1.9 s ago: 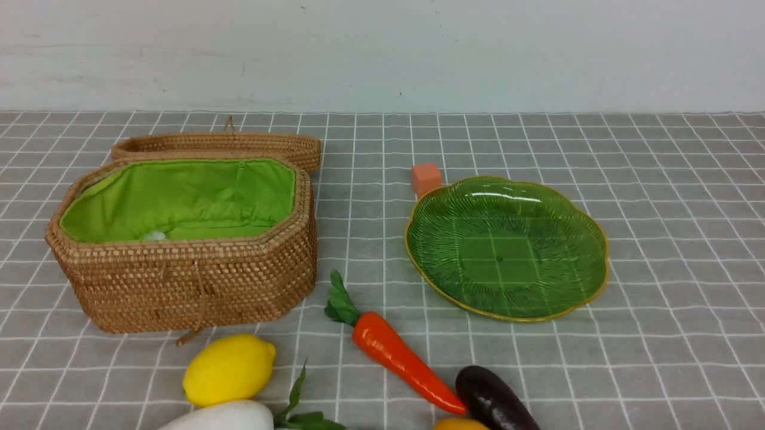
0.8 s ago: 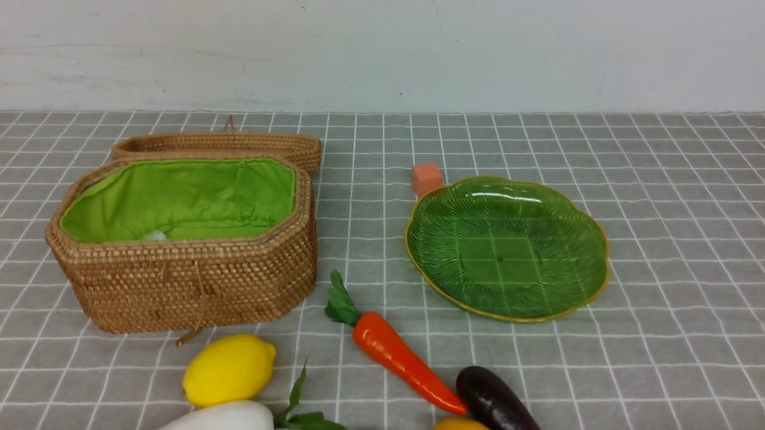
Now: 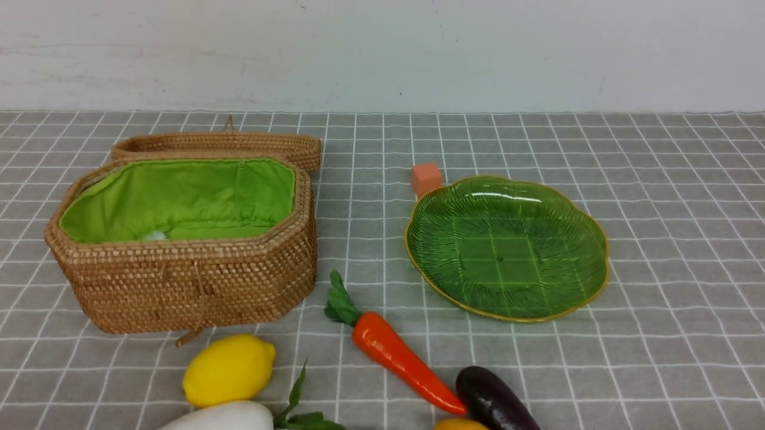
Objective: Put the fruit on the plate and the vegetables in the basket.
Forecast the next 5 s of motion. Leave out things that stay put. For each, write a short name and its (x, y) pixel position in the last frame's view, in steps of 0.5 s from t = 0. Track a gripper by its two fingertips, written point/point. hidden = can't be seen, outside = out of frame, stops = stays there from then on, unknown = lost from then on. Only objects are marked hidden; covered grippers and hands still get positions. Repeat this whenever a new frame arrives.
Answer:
white radish with green leaves: (222, 424) (222, 424) (222, 424) (222, 424) (205, 376) (161, 257) (140, 154) (187, 199) (204, 240) hidden hidden
robot's left gripper: outside outside (46, 416)/(96, 423) (155, 416)/outside outside (137, 416)/outside (88, 114)/(128, 163) (138, 165)/(171, 209) (157, 217)/(205, 250) (192, 351)/(236, 376) (201, 371)/(236, 396)

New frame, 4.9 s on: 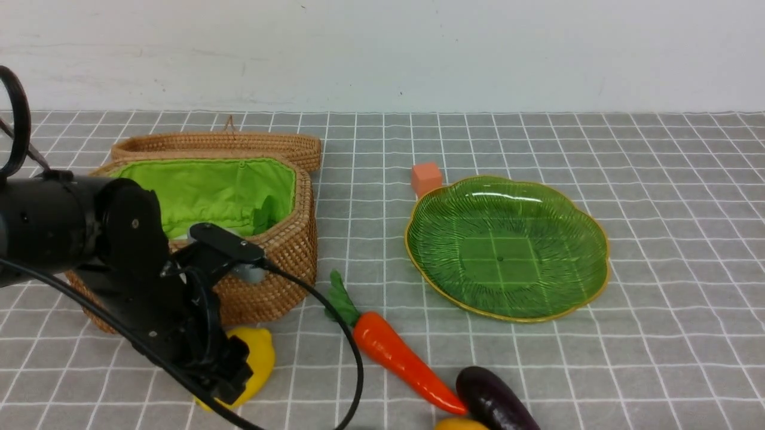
yellow lemon: (234, 369) (239, 367) (345, 288) (434, 226) (454, 231) (470, 235) stops
robot's left gripper: (202, 370)/(236, 395) (200, 371)/(236, 396) (259, 296)/(295, 316) (428, 231)/(465, 245) (434, 253)/(476, 260) (369, 225)/(426, 254) (223, 382)/(289, 415) outside outside outside outside

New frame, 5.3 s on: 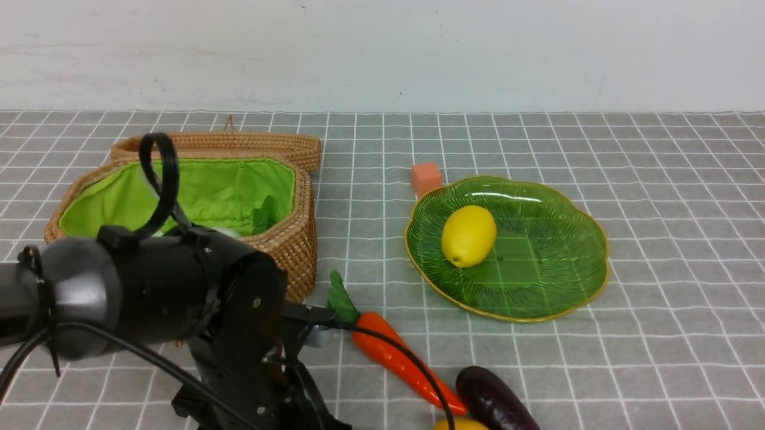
dark purple round fruit: hidden hidden hidden (481, 270) (494, 242) (507, 215) (520, 208) (509, 209) stops
robot's left gripper: outside (313, 297)/(367, 310) (438, 260)/(486, 260) (451, 261)/(509, 259) (353, 217)/(413, 227) (260, 230)/(332, 238) (67, 343)/(76, 344) outside outside outside outside

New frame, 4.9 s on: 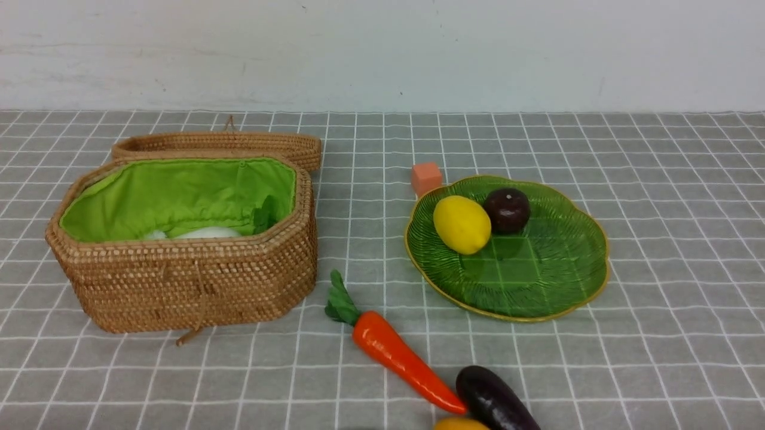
orange carrot with green leaves: (392, 350) (392, 350) (392, 350) (392, 350) (392, 350) (392, 350) (392, 350) (388, 345) (366, 318) (269, 184) (206, 91)
purple eggplant: (501, 408) (501, 408) (501, 408) (501, 408) (501, 408) (501, 408) (501, 408) (500, 409) (495, 413) (487, 417) (485, 418)
robot's right gripper: outside outside outside outside outside outside (502, 289)/(539, 269) (353, 349)/(389, 316) (360, 348)/(381, 328) (252, 191)/(279, 173) (185, 150)/(211, 123)

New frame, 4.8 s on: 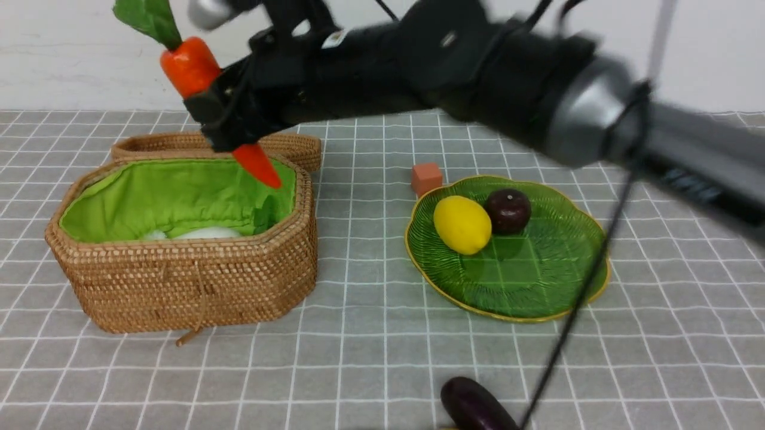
purple eggplant: (485, 418) (485, 418) (485, 418) (485, 418) (485, 418) (495, 412) (497, 418) (416, 240) (314, 185) (238, 157) (254, 204)
robot's right gripper: (193, 104)/(221, 81) (169, 189)/(213, 139) (314, 228)/(347, 169) (441, 384)/(487, 349) (442, 397)/(480, 378) (446, 395)/(485, 374) (459, 425)/(491, 406) (358, 203)/(389, 185) (161, 56)/(197, 32) (161, 110)/(210, 65) (49, 187)/(78, 157)

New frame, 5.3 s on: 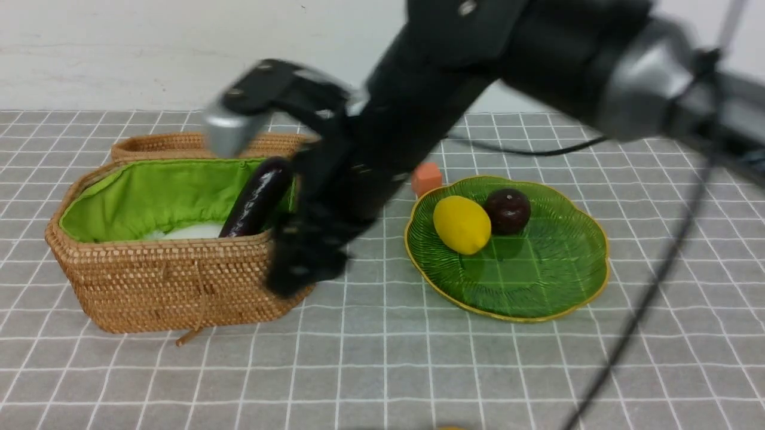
orange mango: (451, 429) hidden hidden hidden (531, 239) (530, 262) (543, 258) (537, 252) (532, 253) stops
robot's right gripper: (264, 288)/(287, 245) outside/(475, 398) outside (439, 320)/(485, 296) (496, 240)/(542, 243) (511, 238)/(560, 241) (650, 315)/(650, 315) (693, 390)/(693, 390) outside outside outside

